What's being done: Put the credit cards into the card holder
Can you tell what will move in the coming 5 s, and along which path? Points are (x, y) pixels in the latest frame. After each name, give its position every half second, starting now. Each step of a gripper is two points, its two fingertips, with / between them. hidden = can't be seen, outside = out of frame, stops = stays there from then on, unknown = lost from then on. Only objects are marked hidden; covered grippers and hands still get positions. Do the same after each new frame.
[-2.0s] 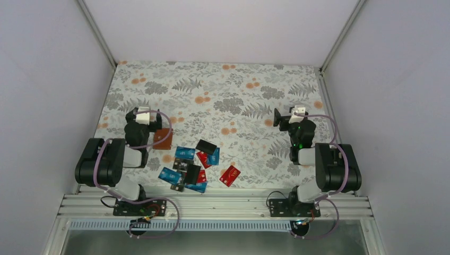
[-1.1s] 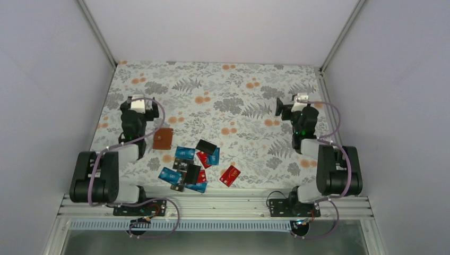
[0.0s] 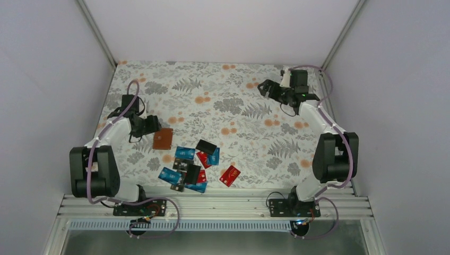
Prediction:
brown leather card holder: (162, 139) (162, 139) (163, 137) (170, 131) (177, 119) (186, 104) (194, 97) (202, 91) (203, 90) (200, 95) (199, 97)
robot's left gripper: (147, 131)/(161, 126) (151, 142)/(158, 139) (154, 139)/(157, 138) (160, 135)/(161, 134) (168, 122)/(169, 122) (180, 102)/(180, 102) (192, 92)/(192, 92) (193, 90)/(195, 90) (183, 91)/(197, 92) (188, 94)/(201, 96) (187, 94)/(197, 96)
robot's right gripper: (259, 86)/(275, 93) (251, 89)/(267, 95) (250, 91)/(265, 97) (241, 97)/(256, 101) (220, 100)/(233, 102) (215, 97)/(224, 98) (209, 98)/(213, 97) (208, 94)/(209, 94) (208, 96)/(209, 96) (203, 100)/(204, 100) (203, 102)/(204, 101)

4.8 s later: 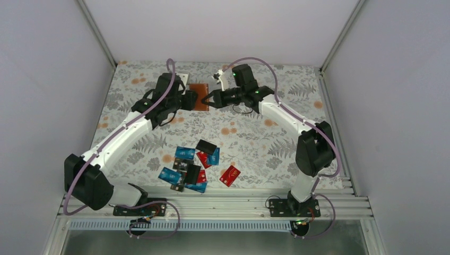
brown leather card holder: (199, 97) (200, 97) (200, 96) (199, 98) (197, 102) (207, 99) (207, 99) (207, 100) (208, 107) (210, 117) (213, 116)
robot's left gripper: (187, 94)/(197, 95) (188, 95)/(198, 97) (187, 97)/(197, 98) (184, 97)/(194, 98) (158, 94)/(168, 93) (176, 101)/(187, 102) (194, 105)/(201, 106) (193, 100)/(198, 101) (196, 105)/(197, 105) (198, 115)/(199, 115) (204, 114)/(204, 114)
robot's right gripper: (202, 101)/(203, 101) (203, 101)/(204, 101) (203, 100)/(204, 100) (202, 101)/(203, 101) (202, 106)/(203, 106) (211, 103)/(211, 103) (211, 104)/(212, 103) (211, 104)/(212, 104) (211, 109)/(212, 109) (216, 121)/(220, 122) (221, 118)/(232, 120)

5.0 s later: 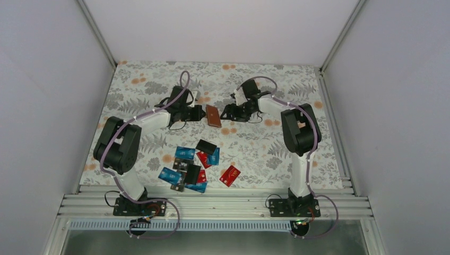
brown leather card holder: (213, 116) (214, 117) (215, 117) (216, 116) (218, 116) (218, 116) (218, 116) (217, 116) (215, 117) (221, 123) (221, 124)
robot's left gripper: (204, 114)/(205, 114) (205, 115)/(206, 115) (206, 114)/(207, 114) (207, 114)/(207, 114) (206, 114)/(206, 114) (206, 113)/(206, 113) (205, 113)/(206, 113) (205, 113)/(206, 113) (204, 115)/(205, 115) (201, 121)/(202, 121) (199, 126)/(200, 126)
robot's right gripper: (221, 118)/(231, 120) (210, 114)/(221, 114) (209, 113)/(220, 112) (213, 115)/(221, 115) (219, 114)/(223, 114) (220, 116)/(227, 116) (221, 112)/(228, 112) (222, 112)/(223, 112) (221, 114)/(222, 115) (234, 125)/(236, 126) (234, 123)/(235, 123)

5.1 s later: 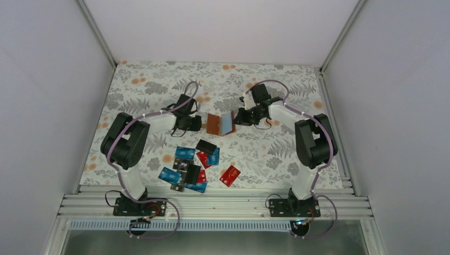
brown leather card holder: (221, 124) (229, 125) stops
blue credit card: (197, 186) (197, 186) (197, 186) (197, 186) (197, 186) (197, 186) (197, 186) (196, 186) (196, 186) (193, 185) (200, 177)
robot's left gripper: (197, 126)/(201, 126) (192, 109)/(203, 110) (203, 111)/(214, 114) (195, 138)/(207, 141) (201, 165)/(214, 170) (189, 170)/(203, 174) (185, 170)/(197, 172) (185, 169)/(196, 171) (185, 170)/(196, 171) (185, 170)/(196, 172) (187, 166)/(198, 167)
robot's right gripper: (234, 122)/(235, 122) (235, 123)/(239, 124) (237, 124)/(243, 125) (238, 138)/(245, 139) (228, 166)/(236, 166) (210, 184)/(219, 184) (200, 186)/(210, 189) (200, 189)/(209, 192) (198, 190)/(206, 193) (196, 191)/(200, 192) (200, 182)/(201, 183)

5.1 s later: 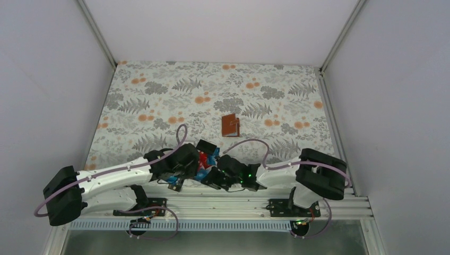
blue credit card: (202, 175) (214, 152) (226, 128) (237, 101) (240, 76) (239, 71) (240, 69) (237, 72) (219, 94) (209, 115) (213, 119)
robot's left gripper: (188, 164)/(198, 165) (186, 154)/(197, 154) (193, 133)/(204, 133) (210, 106)/(220, 105) (225, 85)/(231, 84) (233, 79)/(237, 78) (236, 74)/(238, 74) (238, 73)/(238, 73) (216, 91)/(216, 91) (209, 116)/(209, 116) (213, 120)/(213, 120)
robot's right gripper: (201, 181)/(202, 181) (214, 171)/(215, 171) (228, 142)/(229, 142) (238, 110)/(238, 110) (241, 88)/(241, 88) (240, 82)/(240, 83) (241, 81)/(241, 81) (240, 81)/(241, 84) (239, 106)/(250, 112) (233, 123)/(243, 129) (228, 128)/(237, 134)

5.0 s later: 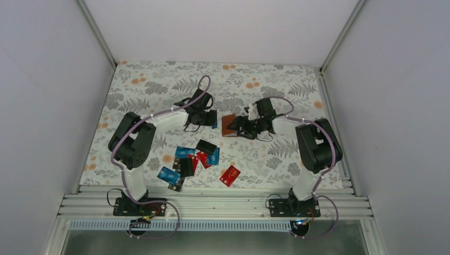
brown leather card holder: (231, 125) (236, 125) (241, 125) (238, 126) (232, 126) stops
blue credit card: (213, 119) (223, 118) (228, 123) (224, 126) (214, 126) (212, 126) (214, 127) (215, 126) stops
robot's left gripper: (213, 120)/(213, 120) (223, 120)/(223, 120) (231, 125)/(232, 125) (228, 130)/(229, 130) (210, 129)/(211, 129) (212, 127)/(212, 127) (214, 128)/(214, 128) (214, 127)/(214, 127) stops
robot's right gripper: (227, 128)/(237, 134) (226, 123)/(235, 128) (227, 123)/(238, 128) (223, 127)/(234, 131) (216, 128)/(227, 132) (217, 126)/(227, 129) (218, 127)/(227, 129) (220, 114)/(231, 116) (236, 124)/(246, 128) (237, 118)/(245, 123) (236, 118)/(244, 123)

